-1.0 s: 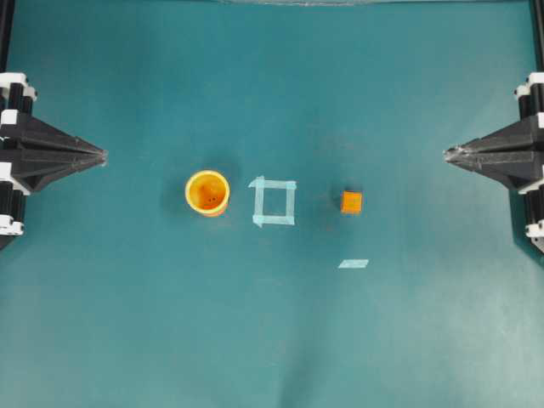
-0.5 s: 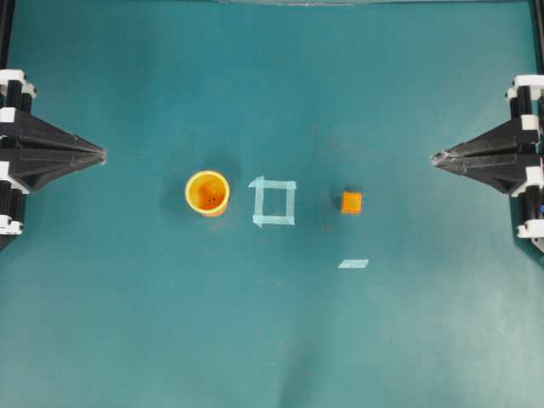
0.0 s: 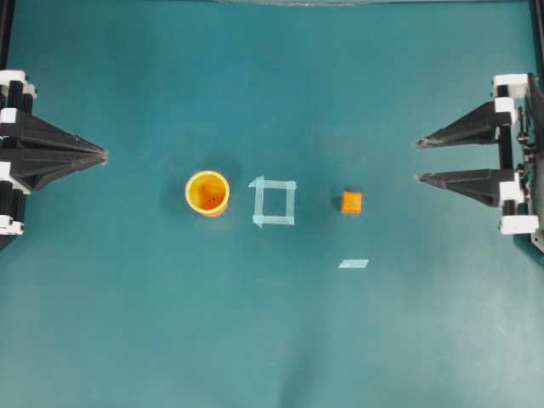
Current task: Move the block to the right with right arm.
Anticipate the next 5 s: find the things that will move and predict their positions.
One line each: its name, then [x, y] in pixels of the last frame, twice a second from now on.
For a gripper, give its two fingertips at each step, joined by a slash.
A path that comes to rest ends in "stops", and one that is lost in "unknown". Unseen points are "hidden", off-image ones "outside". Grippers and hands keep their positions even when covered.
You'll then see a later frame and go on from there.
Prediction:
orange block: [351, 202] [351, 202] [351, 202] [351, 201] [352, 199] [366, 196] [402, 191] [442, 185] [477, 186] [512, 187] [526, 188]
robot's right gripper: [425, 194]/[422, 132] [388, 200]/[387, 144] [347, 215]/[347, 166] [345, 225]/[347, 180] [349, 225]/[350, 186] [357, 214]/[359, 174] [375, 208]/[376, 166] [448, 207]/[451, 165] [507, 208]/[511, 167] [525, 208]/[528, 167] [526, 207]/[529, 166]

